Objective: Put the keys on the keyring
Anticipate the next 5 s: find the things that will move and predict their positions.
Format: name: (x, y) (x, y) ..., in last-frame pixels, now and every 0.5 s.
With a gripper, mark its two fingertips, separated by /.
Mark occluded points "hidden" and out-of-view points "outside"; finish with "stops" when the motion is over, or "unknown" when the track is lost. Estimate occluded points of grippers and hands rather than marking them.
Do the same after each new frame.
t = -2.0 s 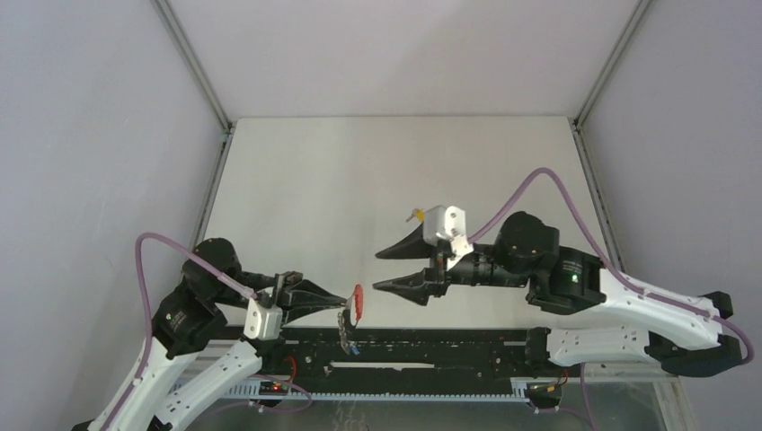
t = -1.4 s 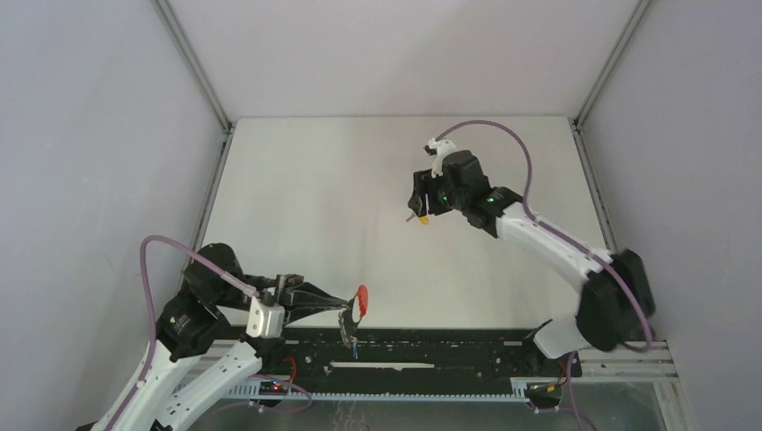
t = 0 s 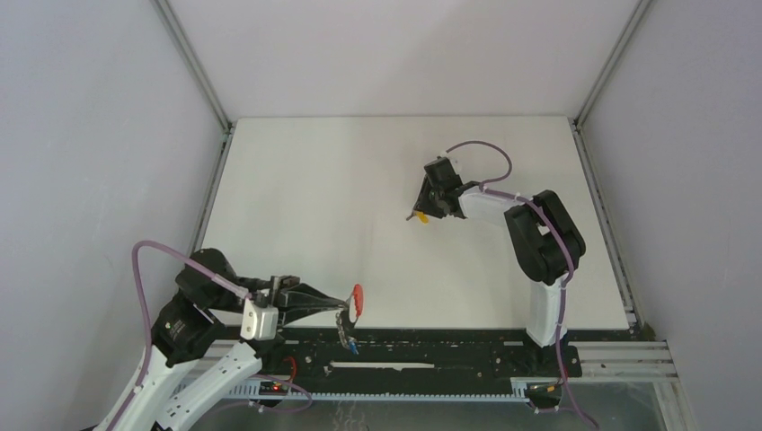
red-handled metal keyring holder: (351, 311) (353, 305) (355, 302) (358, 297) (362, 289) (369, 282) (378, 281) stops
key with yellow tag: (419, 217) (415, 216) (413, 215) (410, 211) (405, 205) (401, 220) (400, 268) (394, 273) (390, 276) stops
key with blue tag: (352, 346) (357, 339) (360, 337) (362, 334) (366, 327) (372, 321) (379, 320) (377, 321) (378, 322) (379, 323) (382, 314)
robot's left gripper: (344, 305)/(344, 305) (349, 298)/(349, 298) (349, 298)/(349, 298) (349, 295)/(349, 295) (358, 286)/(358, 286) (369, 268)/(369, 268) (375, 272)/(375, 272) stops
robot's right gripper: (417, 207)/(426, 210) (417, 207)/(422, 209) (415, 205)/(420, 207) (415, 204)/(417, 205) (411, 204)/(411, 204) (404, 209)/(404, 209) (399, 261)/(399, 261) (391, 274)/(391, 274) (386, 269)/(386, 269) (386, 272)/(386, 272) (385, 276)/(385, 276)

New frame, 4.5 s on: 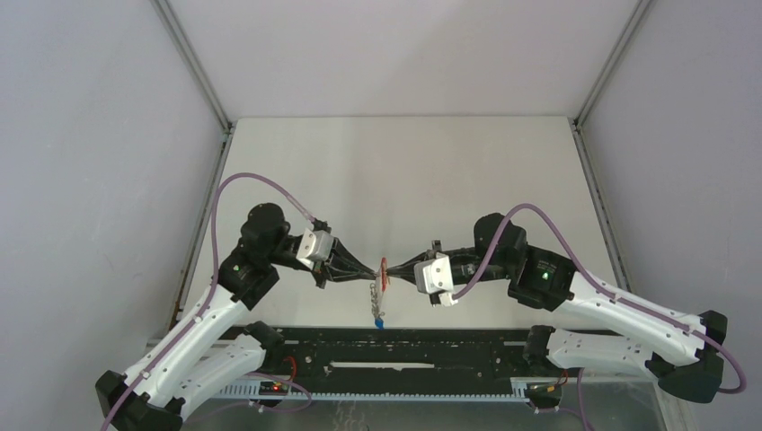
red-handled metal keyring holder: (380, 286) (380, 283) (379, 283) (379, 283) (379, 283) (380, 278) (382, 269) (381, 262) (382, 256) stops
key with yellow tag: (388, 277) (386, 279) (383, 277) (382, 276) (382, 272) (379, 264) (378, 254) (377, 245) (377, 236) stops
key with blue tag: (379, 323) (382, 313) (382, 317) (382, 316) (380, 315) (382, 312) (385, 307) (385, 302) (385, 291) stops
robot's left gripper: (376, 276)/(376, 276) (376, 276)/(376, 276) (376, 276)/(376, 276) (375, 277)/(375, 277) (376, 275)/(376, 275) (378, 270)/(378, 270) (378, 260)/(378, 260) (377, 253)/(377, 253) (379, 241)/(379, 241) stops
robot's right gripper: (386, 273)/(386, 273) (384, 276)/(384, 276) (381, 276)/(381, 276) (376, 273)/(376, 273) (373, 264)/(373, 264) (369, 261)/(367, 249) (370, 249)/(368, 232) (389, 204)/(394, 178) (381, 249)/(378, 225) (376, 246)/(375, 229) (375, 235)/(375, 235)

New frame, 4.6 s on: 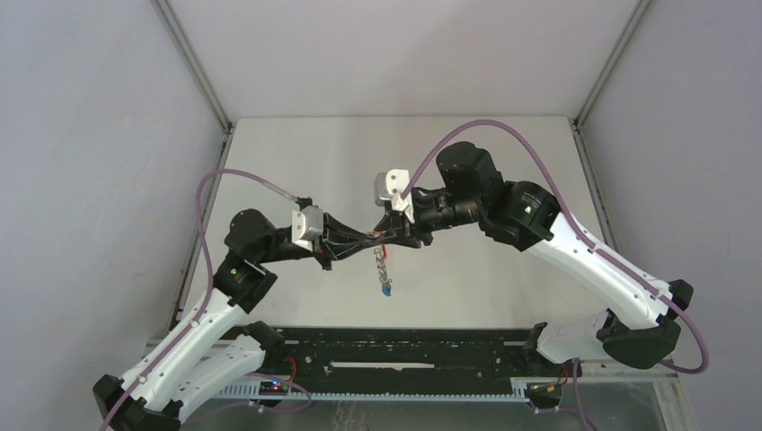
key with blue tag: (387, 289) (384, 287) (388, 277) (391, 295) (380, 311) (378, 303) (380, 288) (382, 273) (383, 277) (387, 283) (386, 291)
robot's left gripper: (378, 241)/(378, 241) (378, 238)/(378, 238) (365, 240)/(367, 253) (366, 232)/(367, 250) (370, 245)/(370, 253) (368, 243)/(368, 243) (368, 240)/(368, 240) (366, 238)/(366, 241) (369, 220)/(371, 232) (374, 233)/(375, 243) (373, 232)/(374, 242)
robot's right gripper: (375, 240)/(375, 231) (375, 232)/(375, 232) (383, 230)/(383, 230) (380, 241)/(380, 241) (376, 244)/(376, 244) (377, 243)/(377, 243) (375, 229)/(375, 229) (380, 218)/(380, 218) (381, 228)/(381, 228) stops

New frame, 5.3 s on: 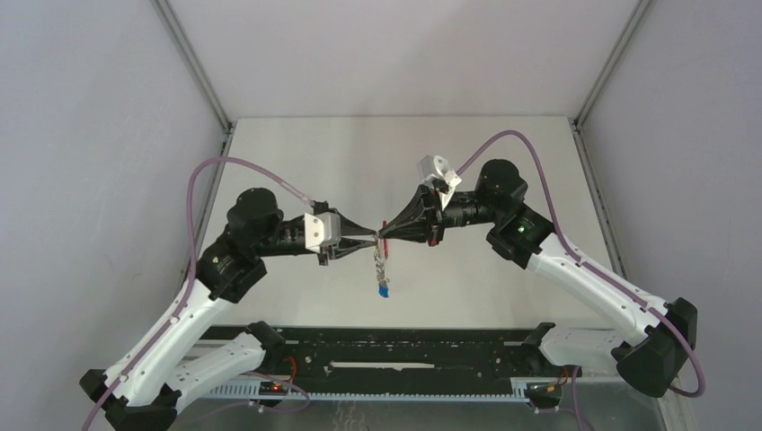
robot's left gripper: (375, 234)/(376, 242) (376, 239)/(376, 239) (378, 237)/(378, 237) (375, 237)/(375, 237) (375, 238)/(375, 238) (374, 237)/(374, 237) (369, 228)/(372, 243) (368, 211)/(370, 230) (367, 218)/(367, 229) stops
robot's right gripper: (379, 233)/(379, 233) (378, 235)/(378, 235) (381, 236)/(381, 229) (380, 224)/(381, 209) (376, 234)/(376, 222) (375, 234)/(375, 234) (388, 229)/(388, 229) (380, 227)/(380, 227) (374, 224)/(374, 224) stops

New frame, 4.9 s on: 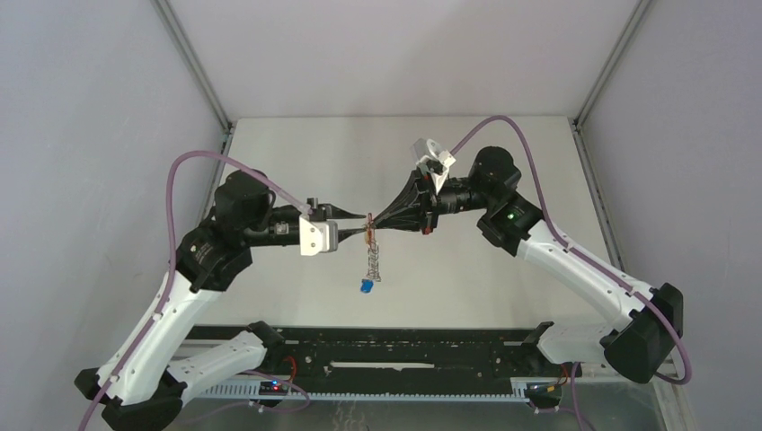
key with blue tag: (367, 286) (395, 276) (375, 283) (363, 281) (368, 287) (373, 289) (377, 280) (379, 278) (369, 281) (372, 285) (366, 286)
robot's left gripper: (366, 219)/(366, 228) (365, 227)/(365, 227) (366, 229)/(365, 241) (363, 220)/(365, 236) (369, 225)/(370, 236) (370, 234)/(370, 234) (369, 233)/(369, 233) (367, 232)/(367, 232) (367, 233)/(367, 233) (365, 228)/(366, 238) (363, 220)/(364, 236)
robot's right gripper: (372, 223)/(372, 223) (372, 223)/(372, 223) (371, 220)/(371, 220) (370, 219)/(370, 219) (370, 227)/(370, 227) (369, 231)/(369, 231) (370, 213)/(369, 195) (368, 227)/(368, 218) (365, 228)/(365, 228) (370, 223)/(370, 223) (373, 218)/(373, 218)

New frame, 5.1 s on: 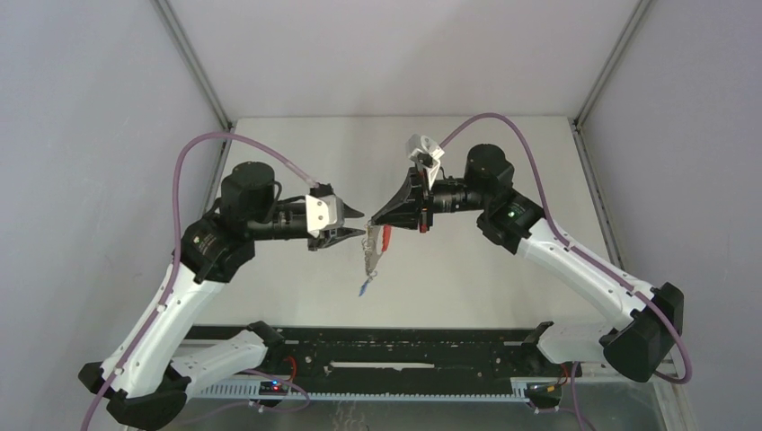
red-handled metal keyring holder: (375, 244) (370, 246) (375, 244) (367, 245) (370, 245) (373, 247) (376, 252) (379, 256) (377, 260) (375, 256) (373, 252)
key with yellow tag: (367, 231) (365, 229) (362, 233) (360, 234) (361, 229) (361, 233) (359, 240) (357, 247) (356, 250) (355, 246) (355, 243)
key with blue tag: (364, 287) (366, 281) (387, 274) (369, 286) (371, 280) (377, 283) (380, 292) (383, 301) (377, 307) (367, 295) (362, 286)
robot's left gripper: (364, 217)/(365, 231) (362, 225)/(362, 228) (363, 236)/(363, 236) (358, 233)/(359, 235) (358, 214)/(362, 235) (366, 228)/(367, 238) (365, 236)/(365, 236) (365, 239)/(365, 239) (365, 241)/(365, 241) (364, 240)/(364, 240) (364, 231)/(364, 231)
robot's right gripper: (372, 220)/(372, 220) (368, 217)/(368, 217) (365, 219)/(365, 219) (366, 224)/(366, 224) (367, 223)/(367, 223) (365, 226)/(365, 226) (364, 232)/(364, 232) (368, 219)/(367, 205) (364, 234)/(364, 228) stops

